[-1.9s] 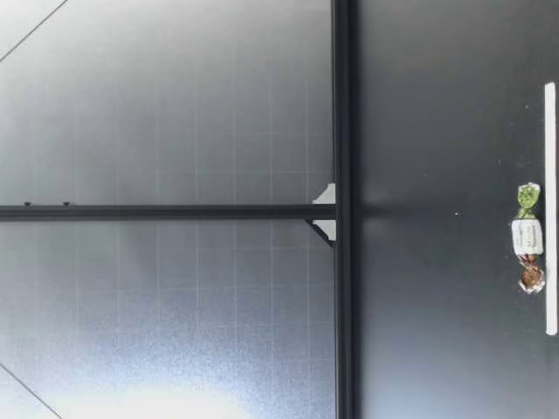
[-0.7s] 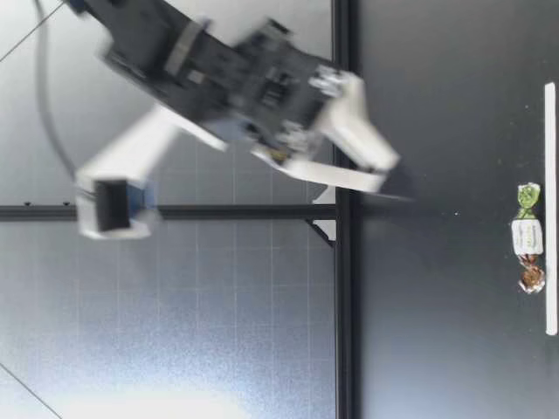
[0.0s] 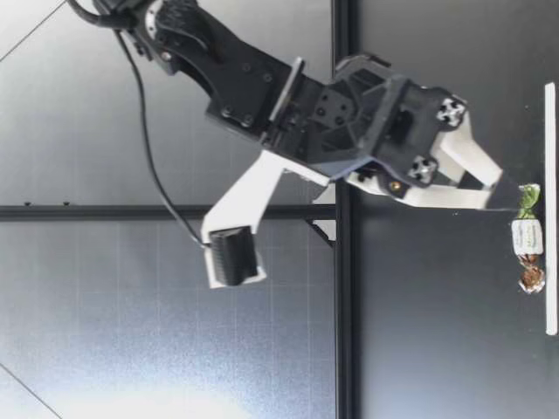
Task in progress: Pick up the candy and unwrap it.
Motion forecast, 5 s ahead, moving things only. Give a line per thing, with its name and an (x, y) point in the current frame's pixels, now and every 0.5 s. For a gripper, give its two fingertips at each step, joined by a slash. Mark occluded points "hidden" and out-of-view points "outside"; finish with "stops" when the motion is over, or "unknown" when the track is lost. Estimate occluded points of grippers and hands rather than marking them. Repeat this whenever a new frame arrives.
wrapped candy: (528, 237) (528, 237) (529, 234) (441, 241) (293, 242) (208, 250) (195, 255) (190, 259) (194, 260) (199, 269) (220, 258)
robot's left gripper: outside outside outside outside outside (178, 355)/(160, 365) (173, 338)/(149, 339) (187, 326)/(175, 325) (196, 321)/(196, 321) (196, 349)/(195, 349) (186, 365)/(185, 365)
robot's right gripper: (487, 206)/(446, 198) (514, 204)/(471, 195) (502, 189)/(496, 188) (410, 201)/(408, 201) (263, 199)/(262, 199) (183, 213)/(182, 213) (166, 220)/(165, 219) (167, 219)/(165, 218) (167, 219)/(166, 218) (185, 200)/(184, 199) (185, 195)/(184, 195)

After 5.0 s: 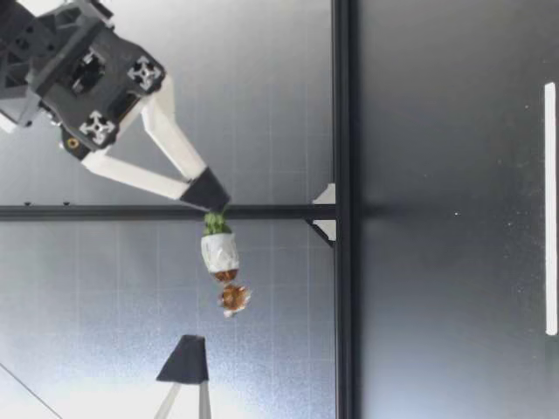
wrapped candy: (221, 258) (210, 266) (202, 273) (194, 279) (187, 285) (185, 285) (182, 284) (180, 284) (184, 279) (191, 278) (195, 264)
robot's left gripper: (186, 365)/(185, 365) (195, 371)/(193, 373) (211, 356)/(197, 364) (198, 351)/(196, 352) (185, 365)/(185, 365) (198, 348)/(198, 348) (189, 366)/(189, 366) (178, 352)/(178, 352) (177, 352)/(177, 352) (183, 351)/(183, 351) (176, 324)/(175, 324)
robot's right gripper: (184, 196)/(183, 196) (174, 208)/(173, 207) (157, 224)/(157, 223) (158, 225)/(158, 224) (176, 206)/(175, 206) (166, 250)/(165, 249) (167, 224)/(166, 223) (158, 229)/(157, 229) (172, 227)/(161, 221) (145, 219)/(125, 215) (108, 240)/(34, 229)

